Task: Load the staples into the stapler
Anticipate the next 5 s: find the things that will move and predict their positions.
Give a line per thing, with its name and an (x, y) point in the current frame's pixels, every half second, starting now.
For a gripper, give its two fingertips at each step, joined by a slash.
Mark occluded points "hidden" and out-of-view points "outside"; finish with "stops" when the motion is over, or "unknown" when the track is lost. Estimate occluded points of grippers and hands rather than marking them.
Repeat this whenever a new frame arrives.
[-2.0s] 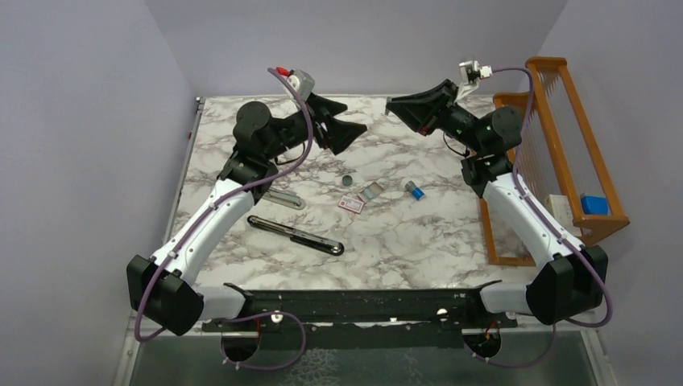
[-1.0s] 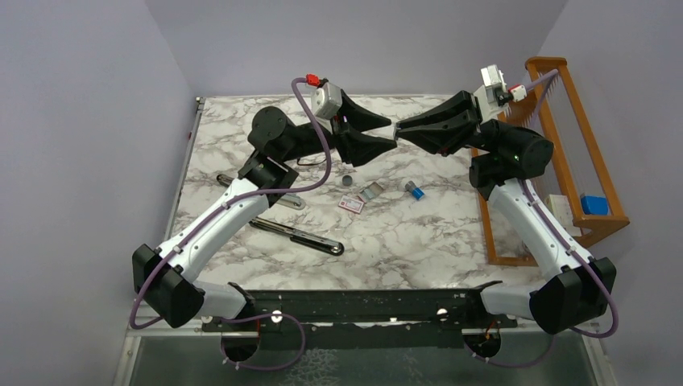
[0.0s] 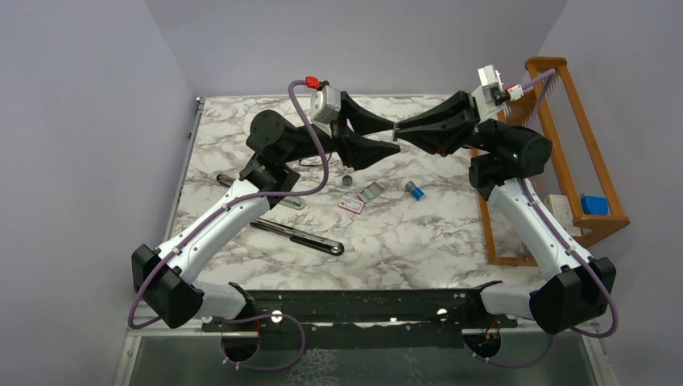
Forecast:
robot's left gripper: (397, 125)/(400, 145) (399, 132)/(400, 139) (399, 133)/(400, 138) (399, 135)/(400, 139) (382, 164)/(382, 169) (363, 204)/(362, 208) (350, 226)/(349, 229) (343, 231)/(342, 235) (341, 224)/(340, 227) (337, 213)/(333, 223) (341, 205)/(337, 219)
robot's right gripper: (397, 130)/(396, 124) (396, 131)/(395, 126) (396, 132)/(395, 125) (421, 123)/(426, 98) (427, 108)/(441, 94) (434, 114)/(449, 105) (433, 120)/(449, 112) (435, 123)/(451, 115) stops

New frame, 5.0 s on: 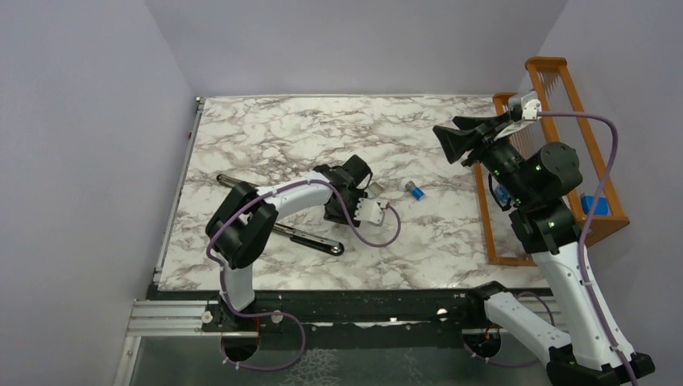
robot's left gripper: (341, 205)/(337, 220) (323, 136)/(337, 155) (285, 122)/(307, 128) (270, 133)/(291, 136) (270, 141)/(290, 144) stops
robot's right gripper: (438, 124)/(455, 116) (428, 126)/(447, 116) (375, 175)/(388, 165) (356, 233)/(364, 219) (348, 233)/(355, 219) (343, 230)/(349, 218) (341, 227)/(345, 216) (339, 225)/(343, 215) (339, 223)/(341, 216) stops

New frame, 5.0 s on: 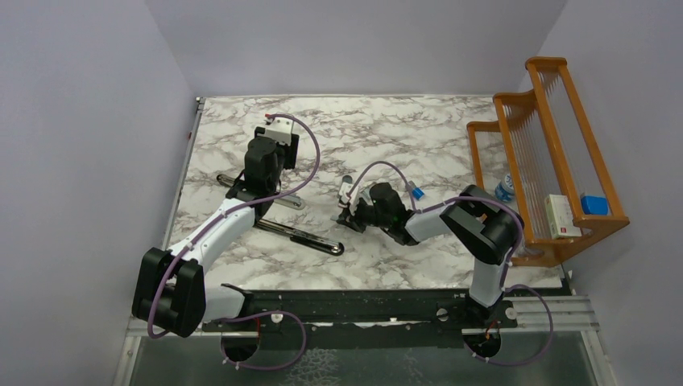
silver staple strip: (337, 219) (335, 220) (329, 223) (325, 228) (321, 232) (319, 234) stops
robot's left gripper: (272, 140)/(291, 143) (270, 143)/(290, 147) (256, 148)/(275, 147) (248, 167)/(267, 166) stops
robot's right gripper: (338, 219)/(339, 217) (342, 203)/(343, 201) (328, 223)/(329, 220) (320, 231)/(321, 229) (320, 232)/(321, 229) (321, 237)/(322, 234) (318, 235)/(319, 233) stops

